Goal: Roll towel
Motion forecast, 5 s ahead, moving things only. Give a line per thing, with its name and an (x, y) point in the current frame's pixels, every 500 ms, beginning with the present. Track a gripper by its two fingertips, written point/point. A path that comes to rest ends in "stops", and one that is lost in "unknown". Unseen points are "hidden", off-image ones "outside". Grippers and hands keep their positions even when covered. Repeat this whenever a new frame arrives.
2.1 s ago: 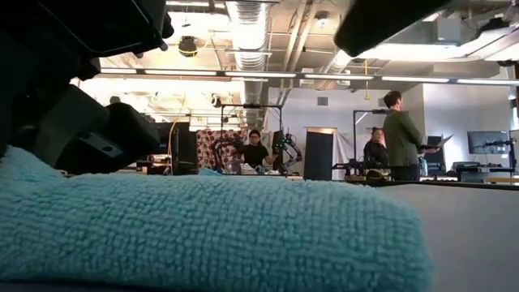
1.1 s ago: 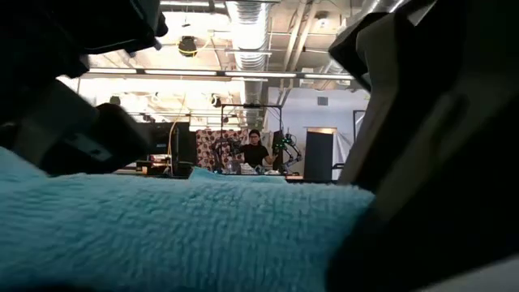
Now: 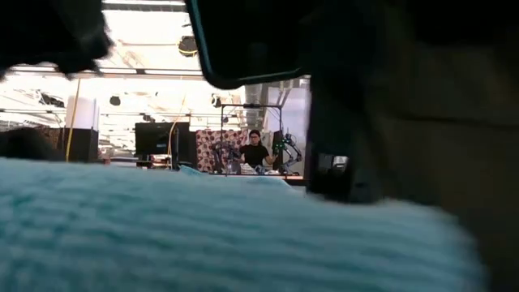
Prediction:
light blue towel: (219, 232) (193, 231) (167, 231) (163, 234) (165, 233) (157, 222) (152, 219) (152, 221) (153, 226) (141, 236) (126, 236)
left gripper: outside outside (0, 219)/(4, 191) (0, 236)/(6, 219) (0, 234)/(8, 216) (0, 216)/(0, 208) (0, 209)/(6, 205) (0, 205)/(12, 201) (0, 208)/(9, 202) (0, 223)/(0, 211) outside
right gripper: (422, 284)/(373, 243) (342, 276)/(338, 241) (263, 268)/(303, 240) (228, 255)/(281, 232) (236, 242)/(291, 227) (339, 190)/(335, 169) (405, 91)/(391, 71) (350, 70)/(349, 49) (246, 212)/(214, 167) (251, 290)/(244, 241) (198, 290)/(231, 270)

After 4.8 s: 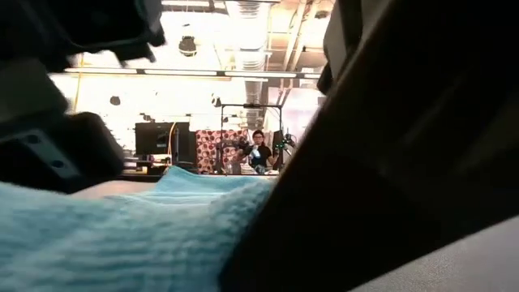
light blue towel: (134, 235) (114, 237) (114, 241) (116, 245) (123, 242) (113, 238) (110, 237) (113, 230) (108, 228) (106, 223) (111, 221)
right gripper: (227, 290)/(239, 255) (154, 290)/(219, 290) (77, 290)/(219, 290) (24, 290)/(229, 290) (76, 290)/(276, 290) (151, 290)/(311, 290) (122, 285)/(295, 289) (43, 252)/(147, 275) (84, 243)/(151, 274) (203, 218)/(269, 277) (215, 60)/(265, 146)

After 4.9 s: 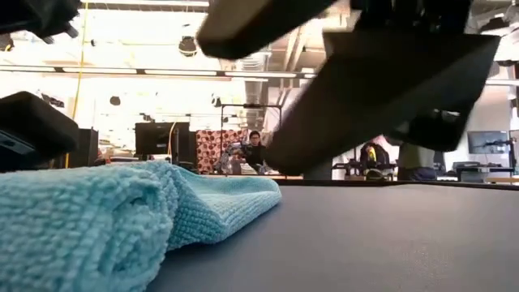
light blue towel: (109, 221) (115, 224) (122, 225) (115, 223) (124, 223) (151, 216) (158, 206) (161, 206) (164, 207) (166, 208) (158, 211)
left gripper: outside outside outside outside (0, 199)/(0, 195) (0, 193)/(15, 195) (10, 199)/(43, 198) (43, 202)/(68, 199) (33, 212)/(63, 205) (18, 220)/(54, 211) (29, 218)/(62, 211)
right gripper: (212, 47)/(277, 164) (223, 112)/(217, 77) (255, 123)/(201, 112) (241, 145)/(221, 137) (243, 168)/(238, 163) (272, 183)/(267, 178) (270, 178)/(264, 174) (284, 115)/(279, 110) (310, 120)/(283, 116) (331, 145)/(282, 138) (316, 230)/(275, 189)

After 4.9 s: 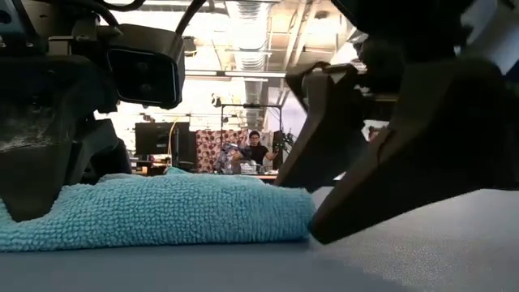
light blue towel: (158, 211) (158, 211) (158, 212) (168, 211) (174, 206) (182, 201) (195, 204) (195, 206) (186, 210) (178, 215) (172, 217)
left gripper: (28, 218)/(61, 211) (32, 218)/(64, 211) (40, 218)/(71, 210) (12, 206)/(57, 204) (2, 197)/(34, 199) (0, 191)/(13, 195) (0, 195)/(0, 195) outside outside (0, 219)/(24, 203) (0, 223)/(12, 203)
right gripper: (319, 235)/(277, 191) (307, 212)/(268, 180) (287, 225)/(280, 195) (300, 226)/(307, 195) (303, 198)/(316, 193) (306, 171)/(325, 190) (327, 170)/(347, 189) (335, 177)/(356, 194) (326, 183)/(353, 199) (318, 188)/(350, 205) (319, 185)/(349, 211)

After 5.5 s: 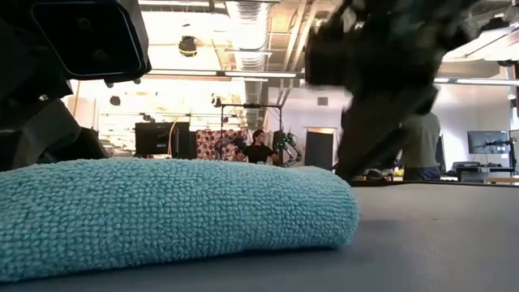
light blue towel: (170, 213) (167, 214) (159, 215) (153, 216) (148, 217) (149, 213) (153, 206) (158, 206) (163, 214) (158, 204) (151, 196)
left gripper: (0, 219)/(4, 203) (0, 219)/(0, 203) (0, 219)/(0, 203) outside outside outside (93, 123)/(61, 125) (88, 154)/(70, 149) (48, 192)/(63, 183) (16, 177)/(49, 170) (2, 129)/(12, 112)
right gripper: (341, 174)/(355, 174) (418, 156)/(361, 148) (355, 194)/(302, 168) (320, 217)/(280, 183) (303, 230)/(284, 194) (295, 220)/(294, 199) (295, 194)/(309, 199) (293, 183)/(315, 196) (295, 194)/(317, 203) (297, 201)/(318, 208) (295, 202)/(318, 208)

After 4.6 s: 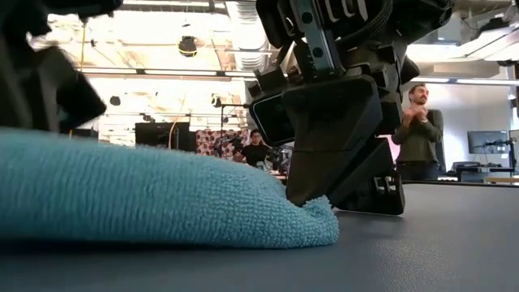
light blue towel: (154, 197) (151, 195) (151, 195) (160, 206) (168, 213) (169, 213) (166, 208) (163, 202) (154, 197) (151, 199) (150, 200)
left gripper: (12, 158)/(45, 154) (0, 122)/(4, 101) outside outside (0, 215)/(48, 203) (0, 215)/(47, 209) outside outside outside outside outside
right gripper: (297, 202)/(318, 208) (295, 202)/(318, 208) (294, 200)/(318, 208) (294, 200)/(318, 208) (293, 200)/(317, 208) (291, 198)/(315, 208) (290, 195)/(310, 208) (288, 191)/(306, 208) (304, 102)/(317, 90) outside (389, 120)/(281, 101)

